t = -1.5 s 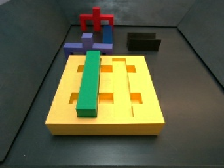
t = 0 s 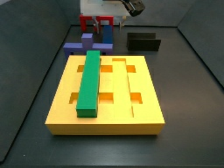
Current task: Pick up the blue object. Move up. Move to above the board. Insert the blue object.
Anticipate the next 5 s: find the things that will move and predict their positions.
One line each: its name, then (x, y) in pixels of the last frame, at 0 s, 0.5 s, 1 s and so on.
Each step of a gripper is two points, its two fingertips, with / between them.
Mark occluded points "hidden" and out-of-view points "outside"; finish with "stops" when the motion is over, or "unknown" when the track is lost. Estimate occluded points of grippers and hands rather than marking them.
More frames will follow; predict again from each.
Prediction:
long blue block: (108, 39) (108, 39) (108, 39) (108, 39) (107, 39) (107, 39) (107, 39) (107, 39) (106, 19) (105, 2) hidden
robot gripper: (98, 33)/(120, 32) (97, 36)/(119, 35) (96, 39)/(117, 38) (96, 41)/(116, 40) (99, 39)/(113, 39) (100, 39)/(112, 39) (100, 39)/(112, 39) (100, 40)/(112, 40) outside outside outside

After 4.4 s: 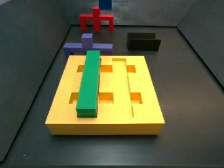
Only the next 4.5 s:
long blue block: (105, 2) hidden hidden hidden hidden hidden hidden (135, 61) (129, 70) (124, 79)
robot gripper: outside outside outside outside outside outside outside (121, 55)/(143, 55) (117, 64)/(138, 64) (113, 73)/(132, 73)

